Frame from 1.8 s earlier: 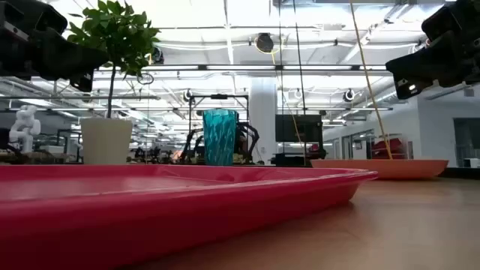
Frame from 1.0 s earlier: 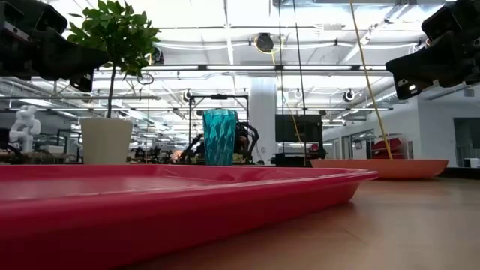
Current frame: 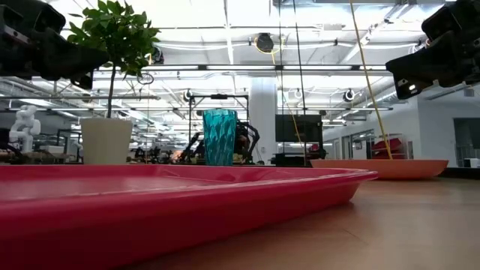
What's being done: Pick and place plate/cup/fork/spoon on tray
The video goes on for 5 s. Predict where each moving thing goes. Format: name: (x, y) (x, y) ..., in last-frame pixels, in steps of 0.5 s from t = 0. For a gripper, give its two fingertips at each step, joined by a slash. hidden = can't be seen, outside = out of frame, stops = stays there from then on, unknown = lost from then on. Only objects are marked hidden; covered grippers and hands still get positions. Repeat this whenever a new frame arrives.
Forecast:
robot's left gripper: (108, 58)/(107, 57) (107, 24)/(106, 22) outside outside (149, 8)/(149, 7) (149, 3)/outside (150, 9)/(153, 0) (150, 12)/(153, 2) stops
robot's right gripper: (389, 80)/(389, 80) (390, 80)/(390, 80) (389, 77)/(389, 77) (384, 4)/(384, 4) (371, 31)/(371, 31) outside outside/(287, 2) (286, 63)/(287, 67) (337, 126)/(337, 127) (365, 152)/(364, 152) (368, 162)/(367, 160)

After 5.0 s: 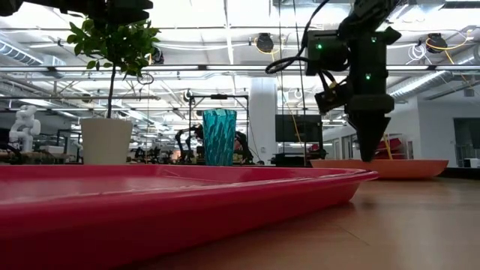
orange plate: (379, 169) (379, 169) (373, 169) (375, 164) (336, 136) (323, 122) (279, 104) (211, 96) (160, 110) (122, 133) (91, 154)
robot's left gripper: (150, 14)/(154, 5) (150, 14)/(154, 5) (150, 12)/(153, 2) (150, 12)/(153, 2) (150, 12)/(153, 2) (150, 12)/(153, 2) (149, 13)/(153, 4) (149, 19)/(153, 10) (150, 25)/(153, 15) (150, 25)/(153, 15) (151, 23)/(153, 11)
robot's right gripper: (368, 162)/(367, 160) (370, 173)/(368, 170) (375, 172)/(375, 172) (378, 164)/(378, 164) (340, 123)/(340, 123) (346, 108)/(346, 108) (298, 79)/(298, 79) (241, 97)/(241, 97) (178, 95)/(178, 95) (169, 92)/(169, 92) (194, 165)/(194, 165)

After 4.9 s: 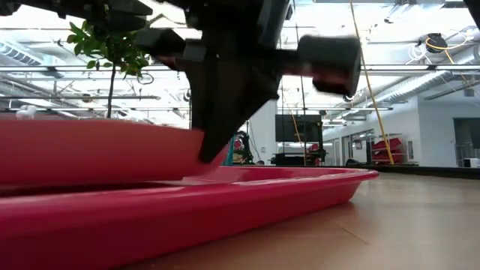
orange plate: (91, 152) (90, 159) (89, 165) stops
robot's right gripper: (201, 160)/(201, 160) (188, 165)/(188, 165) (195, 169)/(184, 165) (183, 115)/(167, 109) (235, 78)/(222, 79) (276, 160)/(275, 160) (288, 166)/(289, 165) (291, 162)/(292, 156) (302, 181)/(303, 175) (290, 153)/(294, 153) (283, 174)/(289, 175)

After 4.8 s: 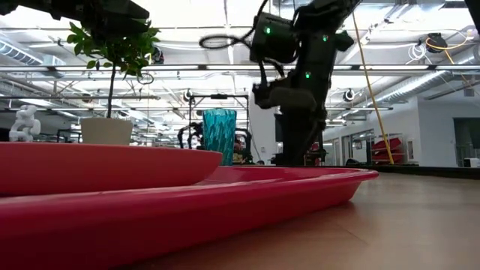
wooden-handled metal utensil: hidden hidden hidden hidden (276, 117) (400, 128) (439, 145) hidden hidden hidden hidden
robot's left gripper: (149, 28)/(150, 15) (149, 28)/(150, 15) (149, 28)/(150, 16) (149, 29)/(150, 16) (149, 29)/(150, 16) (149, 29)/(150, 16) (150, 18)/(151, 6) (150, 9)/outside (150, 16)/(151, 4) (150, 22)/(151, 10) (149, 28)/(150, 16)
robot's right gripper: (286, 170)/(291, 170) (277, 173)/(283, 174) (284, 196)/(287, 194) (295, 179)/(295, 178) (289, 121)/(289, 121) (398, 132)/(398, 132) outside outside outside outside (371, 39)/(384, 63)

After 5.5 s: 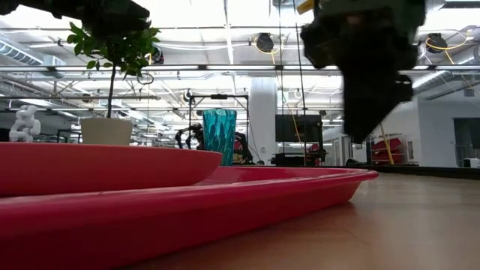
orange plate: (89, 168) (89, 168) (89, 168) (89, 168) (89, 168) (109, 169) (162, 169) (197, 168) (203, 167) stops
red tray: (154, 204) (154, 204) (154, 204) (154, 204) (154, 204) (171, 209) (221, 213) (254, 212) (259, 211) stops
robot's left gripper: (150, 24)/(150, 13) (147, 3)/outside (146, 6)/outside stops
robot's right gripper: (343, 132)/(353, 141) (328, 142)/(336, 149) (315, 150)/(321, 157) (313, 142)/(315, 148) (328, 177)/(328, 177) (356, 202)/(356, 202) (383, 200)/(383, 200) (379, 177)/(379, 177) (345, 152)/(345, 152) (317, 133)/(318, 134) (341, 166)/(341, 166)

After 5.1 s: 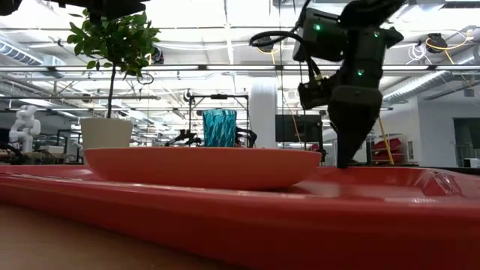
orange plate: (203, 167) (205, 167) (209, 166) (212, 166) (226, 165) (231, 164) (229, 163) (234, 163) (239, 163) stops
red tray: (259, 211) (260, 210) (255, 206) (250, 202) (249, 196) (247, 189) (245, 186) stops
robot's right gripper: (341, 170)/(341, 170) (350, 182)/(349, 182) (343, 181)/(343, 180) (323, 176)/(322, 175) (316, 173)/(314, 172) (309, 170)/(308, 170) (301, 166)/(300, 165) (302, 166)/(300, 165) (298, 165)/(295, 161) (303, 155)/(301, 152) (281, 88)/(285, 94)

